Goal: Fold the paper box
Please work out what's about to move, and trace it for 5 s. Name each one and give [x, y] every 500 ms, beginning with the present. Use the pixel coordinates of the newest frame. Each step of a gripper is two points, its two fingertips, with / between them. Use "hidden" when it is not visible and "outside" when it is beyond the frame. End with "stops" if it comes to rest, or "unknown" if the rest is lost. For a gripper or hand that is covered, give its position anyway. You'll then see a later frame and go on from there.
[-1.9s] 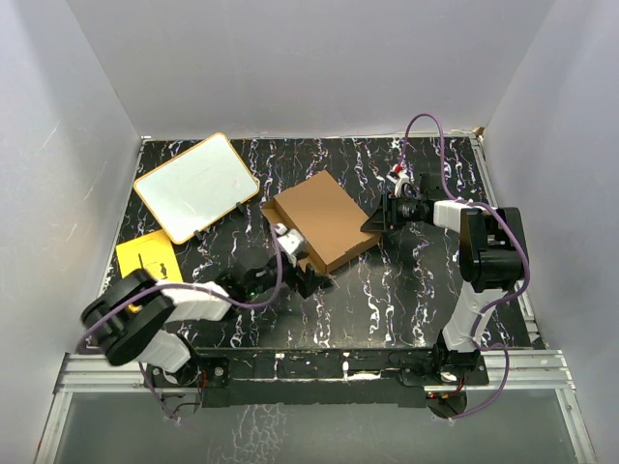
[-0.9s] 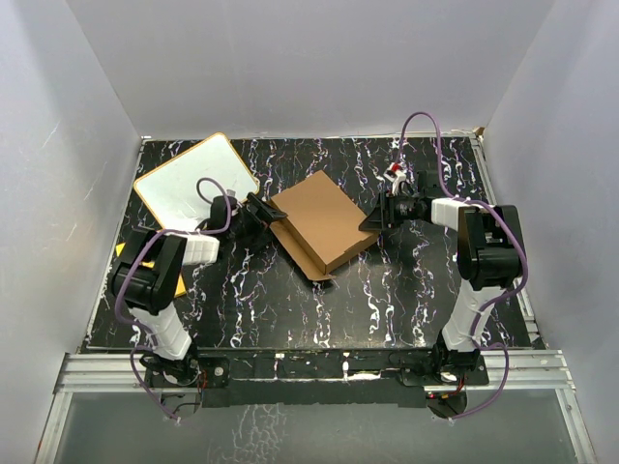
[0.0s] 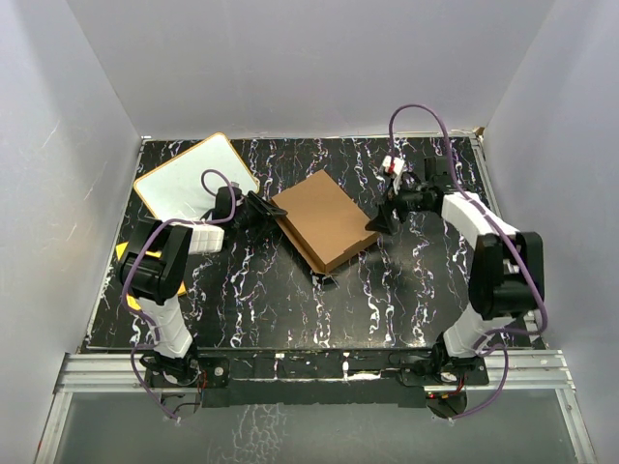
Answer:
robot's left gripper: [279, 222]/[285, 213] [280, 223]/[285, 213] [280, 223]/[285, 213] [280, 223]/[285, 213] [279, 221]/[284, 212] [278, 219]/[284, 211] [278, 219]/[284, 210] [279, 220]/[285, 210] [278, 226]/[287, 213] [276, 235]/[289, 216] [278, 228]/[291, 210]
robot's right gripper: [364, 227]/[374, 205] [347, 292]/[339, 271] [332, 279]/[329, 269] [323, 276]/[322, 274] [310, 277]/[309, 275] [303, 279]/[302, 277] [302, 280]/[300, 276] [303, 285]/[300, 277] [306, 280]/[305, 278] [330, 283]/[328, 280] [333, 283]/[331, 280]

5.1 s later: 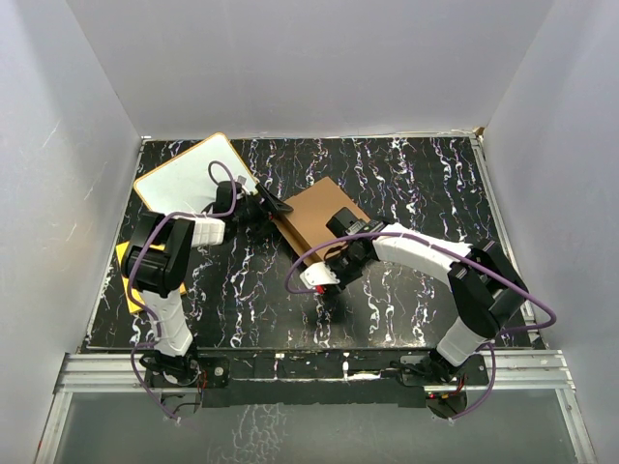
brown cardboard box: [325, 226] [323, 227] [323, 229] [322, 232] [319, 233] [316, 233] [313, 233] [312, 234] [311, 234] [318, 228] [325, 229]
robot's left gripper: [278, 225]/[291, 208] [278, 222]/[287, 210] [277, 222]/[286, 212] [276, 221]/[285, 211] [276, 221]/[284, 211] [275, 221]/[284, 211] [275, 220]/[284, 211] [275, 219]/[283, 210] [273, 222]/[283, 211] [267, 244]/[283, 230] [254, 226]/[274, 221]
robot's right gripper: [334, 285]/[333, 282] [334, 285]/[332, 283] [326, 288]/[324, 285] [321, 290]/[319, 287] [314, 290]/[313, 286] [308, 290]/[308, 286] [301, 290]/[300, 288] [294, 288]/[294, 286] [296, 291]/[296, 289] [323, 289]/[323, 287] [340, 295]/[339, 293]

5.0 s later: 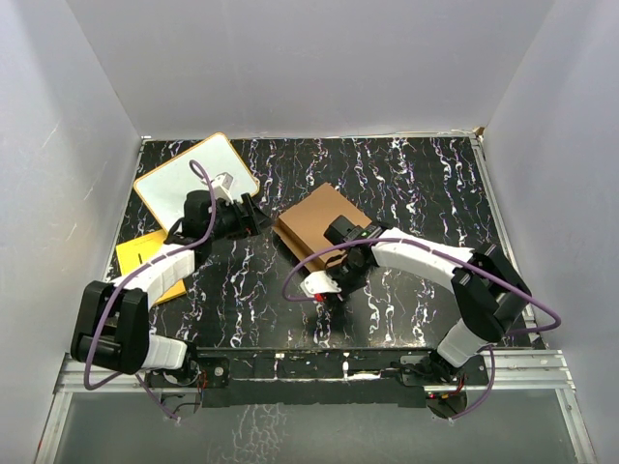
robot's left gripper: [254, 225]/[274, 221] [259, 222]/[278, 223] [268, 226]/[284, 225] [255, 238]/[275, 224] [264, 245]/[279, 224] [269, 237]/[278, 225] stops
robot's right gripper: [341, 295]/[340, 294] [344, 297]/[343, 295] [346, 296]/[344, 295] [346, 297]/[345, 295] [346, 297]/[344, 295] [346, 297]/[344, 295] [343, 299]/[340, 296] [347, 308]/[337, 295] [345, 313]/[337, 302] [343, 310]/[339, 302] [342, 303]/[338, 294]

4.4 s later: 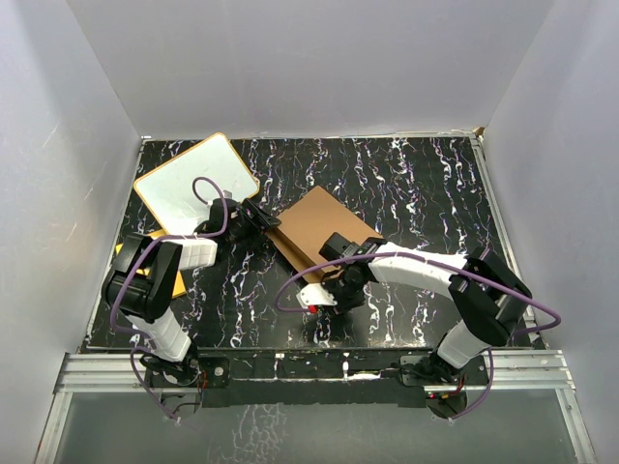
brown cardboard box: [325, 237] [325, 236] [324, 236] [323, 237] [321, 239] [320, 240] [318, 242] stops
robot's right gripper: [343, 310]/[339, 303] [342, 305]/[338, 297] [334, 295]/[332, 289] [325, 297]/[324, 295] [321, 301]/[320, 299] [317, 304]/[315, 302] [316, 304]/[315, 302] [316, 304]/[314, 302] [312, 304]/[311, 302] [306, 304]/[305, 302] [302, 303]/[301, 301]

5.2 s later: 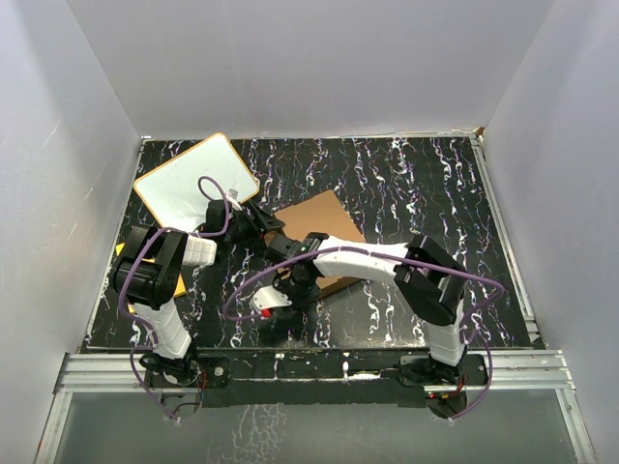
robot's right gripper: [303, 304]/[302, 303] [305, 306]/[303, 304] [303, 301]/[302, 299] [306, 301]/[305, 299] [309, 300]/[308, 298] [313, 296]/[312, 294] [317, 295]/[316, 292] [316, 286]/[311, 276] [343, 245]/[343, 231] [361, 221]/[372, 214] [358, 229]/[366, 226]

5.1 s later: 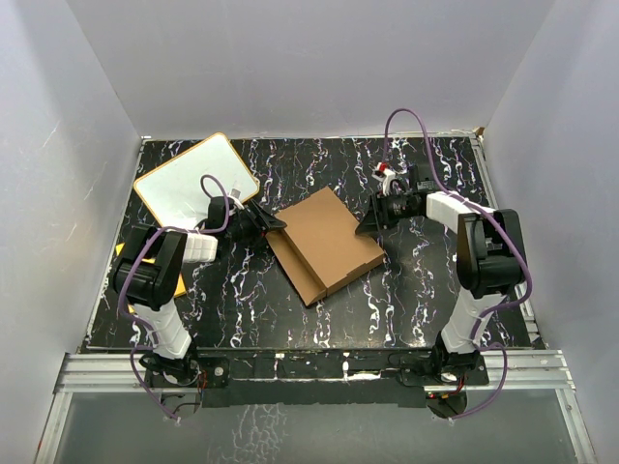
robot's right gripper: [356, 231]/[363, 228] [354, 232]/[361, 229] [353, 233]/[361, 229] [353, 227]/[359, 211] [325, 309]/[311, 291] [320, 309]/[312, 300] [318, 304]/[315, 300] [317, 300]/[315, 298] [316, 299]/[315, 297] [313, 297]/[313, 295] [311, 297]/[310, 295]

